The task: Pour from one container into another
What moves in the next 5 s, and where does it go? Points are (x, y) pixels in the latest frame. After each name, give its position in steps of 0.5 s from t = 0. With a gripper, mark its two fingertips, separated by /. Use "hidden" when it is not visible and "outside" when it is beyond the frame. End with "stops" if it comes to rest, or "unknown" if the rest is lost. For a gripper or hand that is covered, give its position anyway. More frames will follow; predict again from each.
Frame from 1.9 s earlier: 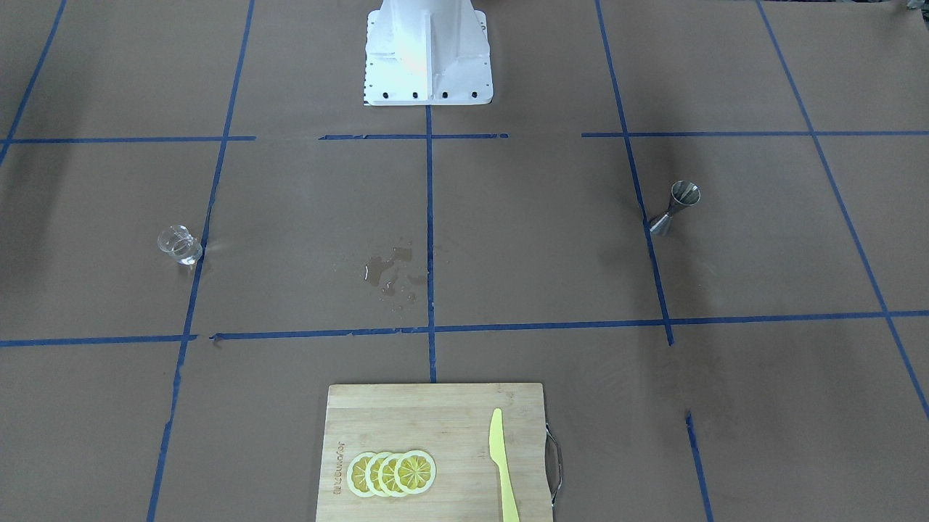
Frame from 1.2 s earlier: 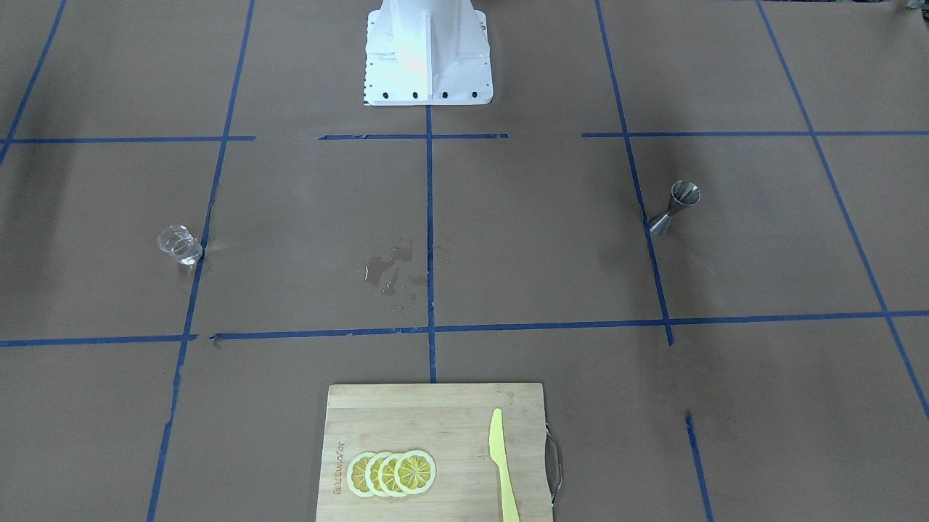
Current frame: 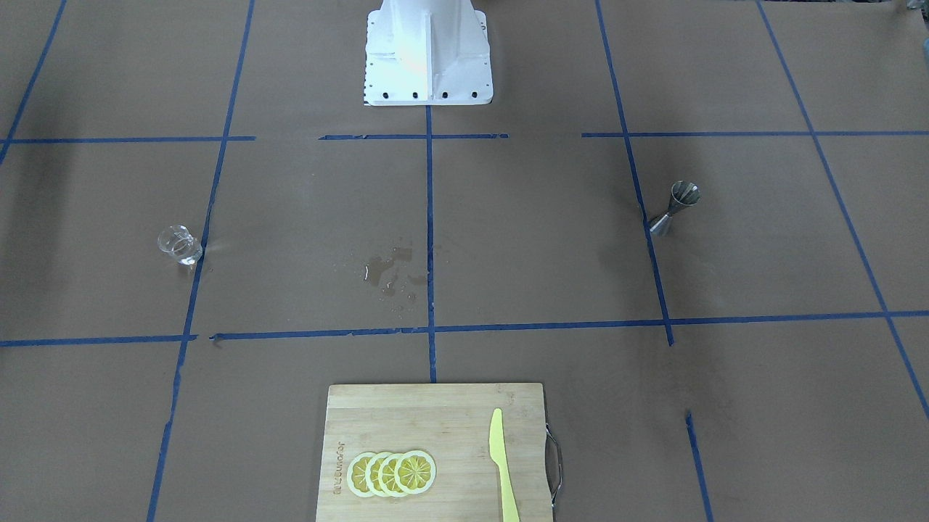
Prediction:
robot's left gripper: outside (891, 204)/(823, 179) (806, 196)/(746, 183) (784, 189)/(727, 186) (740, 200)/(686, 199) (715, 208)/(664, 206) (709, 210)/(660, 208) (701, 210)/(654, 207) (698, 214)/(655, 212) (690, 219)/(655, 217) (684, 222)/(658, 220)

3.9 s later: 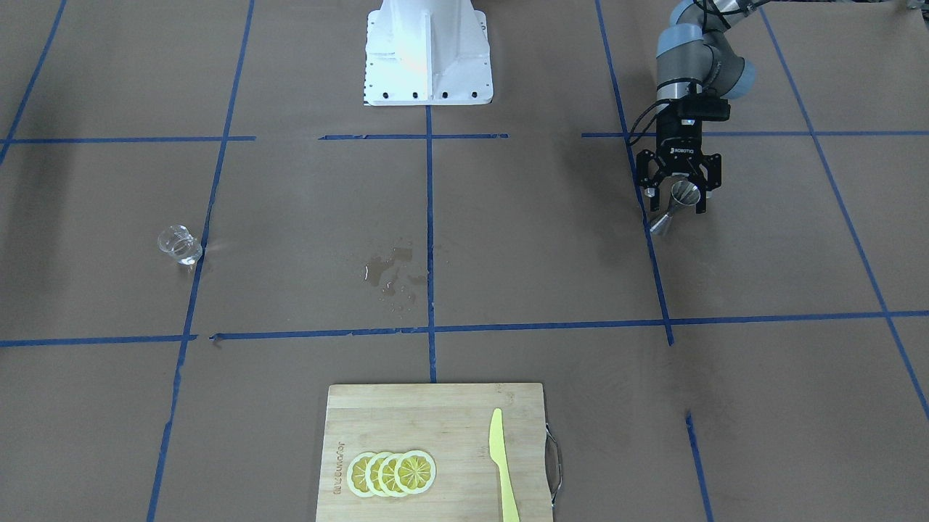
steel jigger: (675, 207) (676, 207) (676, 207) (674, 204) (665, 190) (656, 176) (607, 176) (546, 182) (490, 186) (453, 187) (427, 188)
robot's left gripper: (700, 213)/(655, 211) (691, 218)/(656, 216) (687, 221)/(656, 219) (677, 221)/(666, 221) (680, 213)/(669, 211) (661, 194)/(649, 190) (629, 183)/(620, 175) (561, 191)/(556, 181) (475, 204)/(471, 192) (428, 206)/(425, 194) (420, 205)/(418, 194)
robot's right gripper: outside outside outside outside outside outside outside outside outside (9, 225)/outside (117, 190)/(57, 197)

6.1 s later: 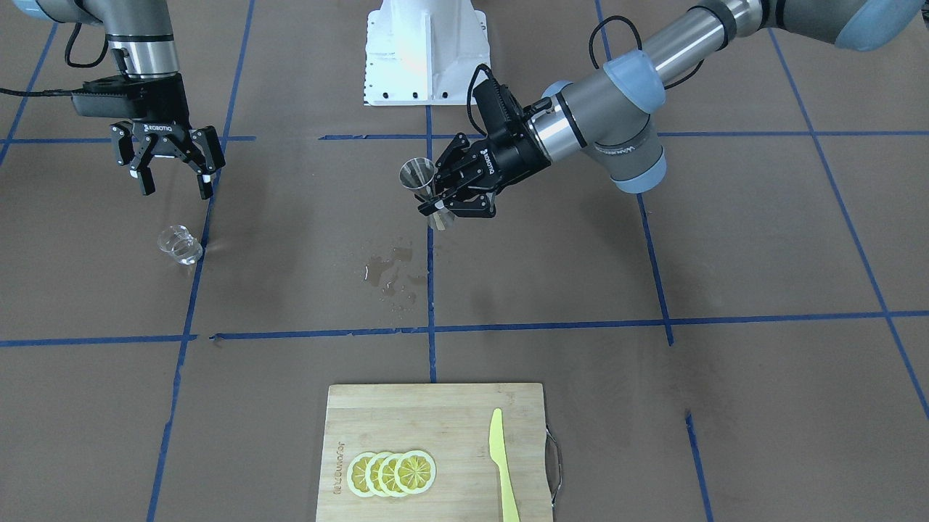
robot's right gripper: (211, 200)/(158, 196) (205, 216)/(152, 214) (198, 224)/(144, 222) (202, 232)/(150, 231) (211, 237)/(159, 236) (217, 242)/(166, 240) (210, 249)/(157, 247) (212, 258)/(162, 255) (199, 265)/(171, 263) (201, 262)/(172, 261) (195, 255)/(164, 256)

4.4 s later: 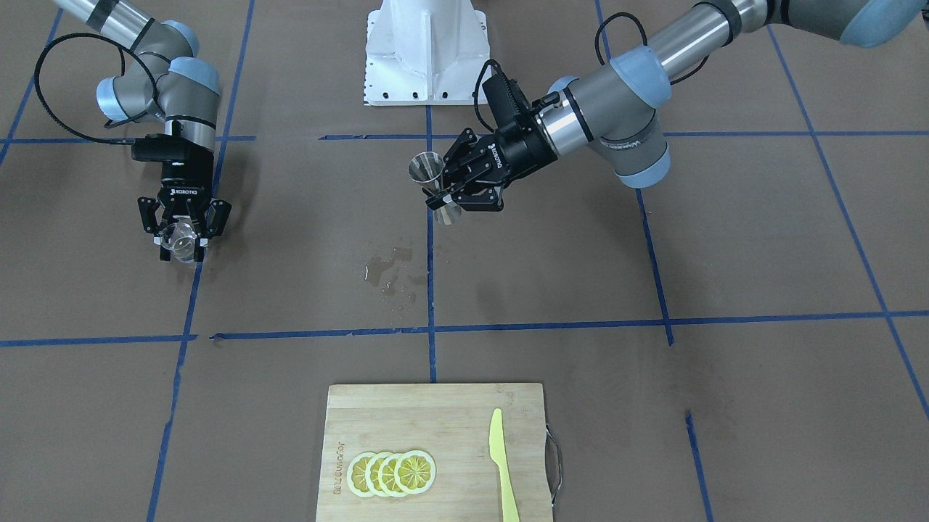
small clear glass cup: (183, 242) (193, 235) (203, 229) (213, 222) (256, 200) (301, 177) (346, 154) (355, 155) (361, 156) (369, 156) (377, 153)
robot's right gripper: (201, 262)/(172, 261) (197, 255)/(166, 256) (209, 256)/(177, 259) (242, 241)/(208, 246) (297, 207)/(260, 212) (360, 189)/(322, 194) (377, 182)/(338, 185) (376, 187)/(339, 189) (384, 189)/(351, 190) (391, 191)/(359, 192) (396, 184)/(366, 184)

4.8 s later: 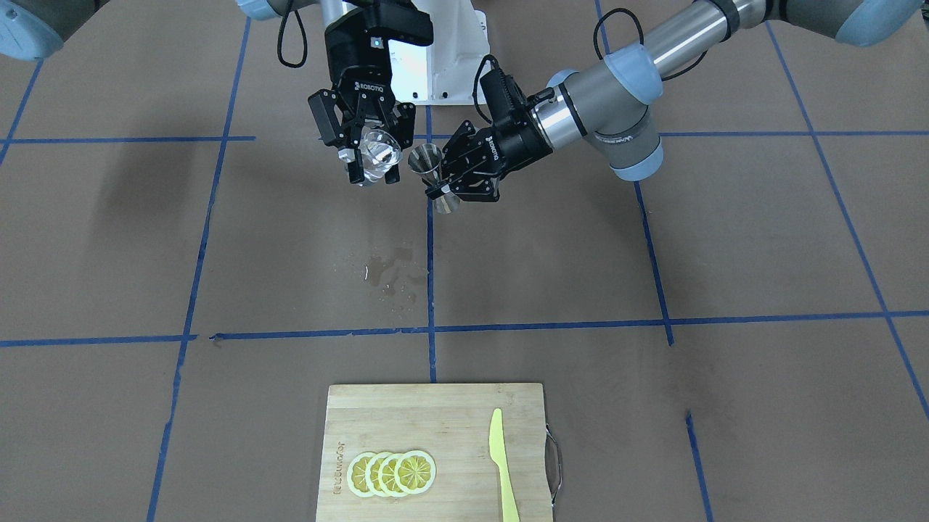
small clear glass cup: (374, 155) (381, 147) (389, 142) stops
robot's right gripper: (394, 186)/(364, 186) (399, 179)/(370, 178) (407, 172)/(379, 170) (410, 170)/(384, 167) (406, 171)/(383, 165) stops

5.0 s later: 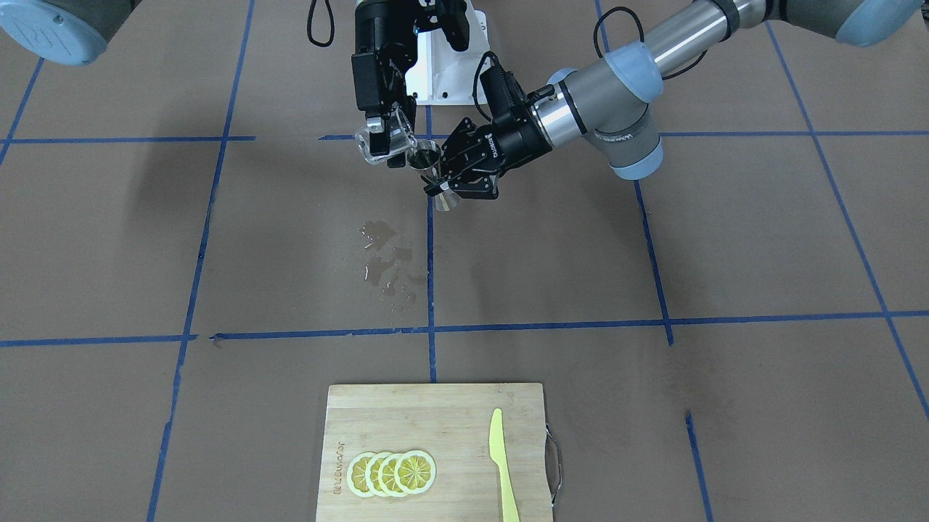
small clear glass cup: (385, 138) (386, 128) (388, 118) (374, 118) (345, 129) (292, 158) (221, 200) (186, 225) (181, 233) stops
robot's right gripper: (399, 170)/(385, 160) (405, 166)/(390, 156) (407, 159)/(388, 148) (413, 138)/(383, 132) (386, 154)/(348, 158) (327, 185)/(288, 189) (246, 228)/(212, 233) (203, 249)/(171, 251) (204, 254)/(174, 256) stops

